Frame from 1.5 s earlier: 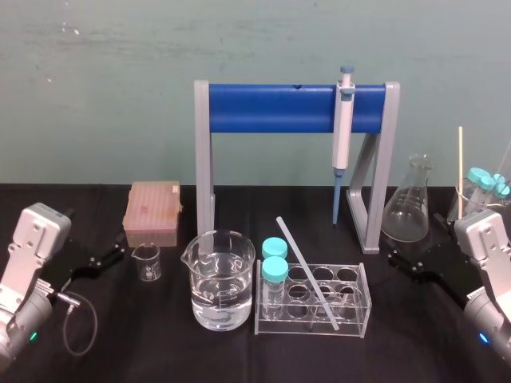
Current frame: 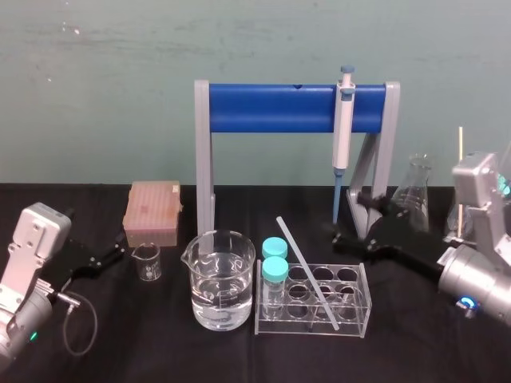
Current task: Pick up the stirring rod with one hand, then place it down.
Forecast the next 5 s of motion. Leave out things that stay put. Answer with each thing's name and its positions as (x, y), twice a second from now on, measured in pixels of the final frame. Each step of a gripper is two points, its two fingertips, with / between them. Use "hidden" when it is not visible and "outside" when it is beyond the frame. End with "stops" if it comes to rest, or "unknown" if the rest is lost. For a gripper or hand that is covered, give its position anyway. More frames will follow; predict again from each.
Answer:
white stirring rod: (308, 273) (308, 273) (308, 273) (308, 273) (308, 273) (308, 273) (308, 271) (312, 260) (332, 222) (357, 173) (368, 150)
robot's right gripper: (322, 226)/(355, 198) (292, 257)/(320, 223) (267, 249)/(294, 215) (261, 251)/(288, 218) (261, 248)/(286, 218) (268, 240)/(281, 225) (276, 235)/(279, 232) (281, 221)/(284, 218) (313, 194)/(316, 191) (361, 104)/(364, 101) (363, 98)/(366, 96)

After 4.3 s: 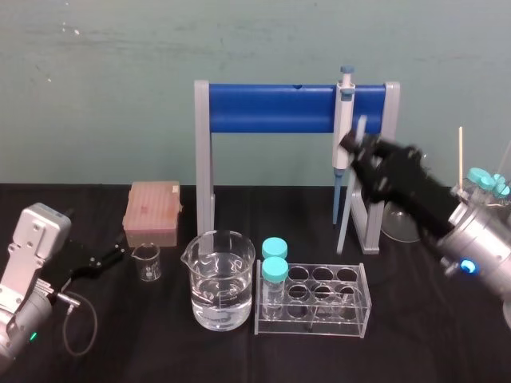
white stirring rod: (351, 185) (366, 155) (367, 152) (364, 155) (361, 158) (361, 160) (362, 160) (361, 160) (360, 161) (359, 162) (358, 165)
robot's right gripper: (345, 133)/(348, 130) (365, 96)/(369, 94) (360, 102)/(363, 99) (356, 105)/(359, 102) (355, 106)/(358, 104) (354, 109)/(358, 106) (355, 109)/(358, 106) (355, 109)/(358, 106) (355, 109)/(358, 106) (353, 111)/(356, 108) (351, 113)/(354, 110)

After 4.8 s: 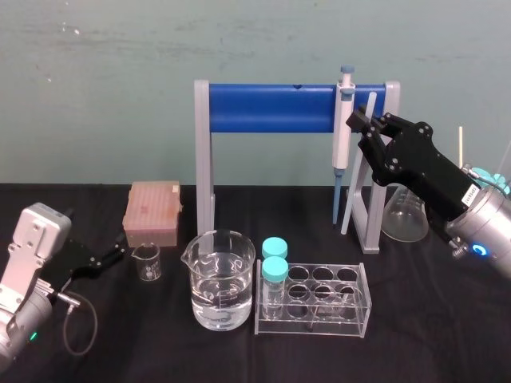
white stirring rod: (359, 164) (356, 168) (348, 196) (338, 224) (328, 239) (318, 253) (314, 262) (315, 262) (311, 271) stops
robot's right gripper: (352, 112)/(355, 109) (350, 115)/(353, 112) (338, 143)/(341, 140) (324, 182)/(327, 179) (312, 192)/(315, 189) (300, 210)/(303, 208) (294, 219)/(297, 216) (295, 219)/(298, 216) (288, 221)/(299, 210) (281, 227)/(305, 204) (337, 190)/(377, 171)

